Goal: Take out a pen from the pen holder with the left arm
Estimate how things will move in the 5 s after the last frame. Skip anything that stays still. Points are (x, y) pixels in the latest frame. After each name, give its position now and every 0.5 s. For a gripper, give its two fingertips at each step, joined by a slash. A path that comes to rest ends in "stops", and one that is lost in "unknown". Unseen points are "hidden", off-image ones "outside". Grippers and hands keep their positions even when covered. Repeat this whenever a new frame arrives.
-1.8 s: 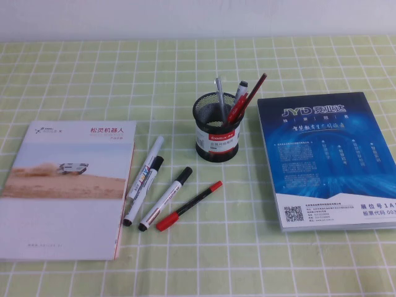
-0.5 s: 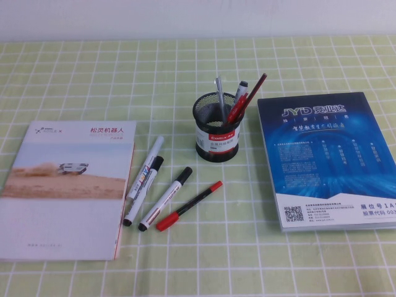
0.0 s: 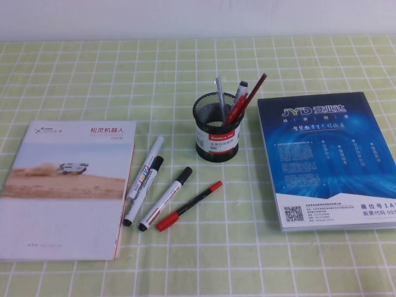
robot's left gripper: outside outside (4, 162)/(4, 162) (110, 137)/(110, 137) (134, 117)/(156, 121) (172, 93)/(199, 93) (199, 68)/(225, 65) (205, 81)/(229, 79) (208, 80)/(230, 78) (216, 81)/(222, 81) (218, 80)/(220, 80)

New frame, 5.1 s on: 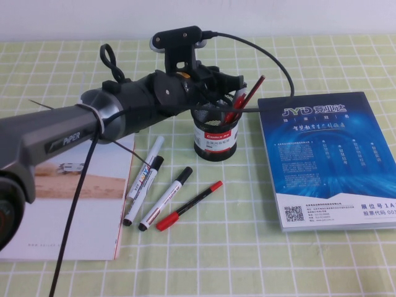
clear silver pen: (222, 112) (220, 93) (216, 68) (194, 80) (147, 144) (140, 177) (151, 181) (157, 184) (160, 187) stops
dark red pencil: (237, 113) (228, 116) (210, 106) (199, 101) stops
white marker with black end: (231, 115) (227, 123) (213, 117) (204, 114) stops
red click pen: (228, 119) (220, 119) (220, 114) (219, 110) stops
robot's left gripper: (218, 79)/(220, 79) (219, 57)/(222, 57) (220, 12)/(224, 12) outside (157, 91)/(160, 93) (148, 134)/(151, 135) (167, 146)/(169, 146) (172, 146)/(175, 147) (169, 148)/(181, 153) (151, 134)/(152, 135) (82, 173)/(82, 173)

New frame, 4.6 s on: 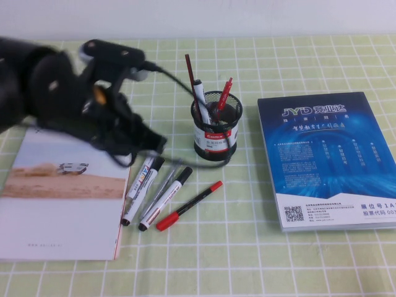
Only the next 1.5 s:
robot's left gripper: (138, 142)/(139, 143) (72, 187)/(72, 187) (51, 203)/(52, 203) outside

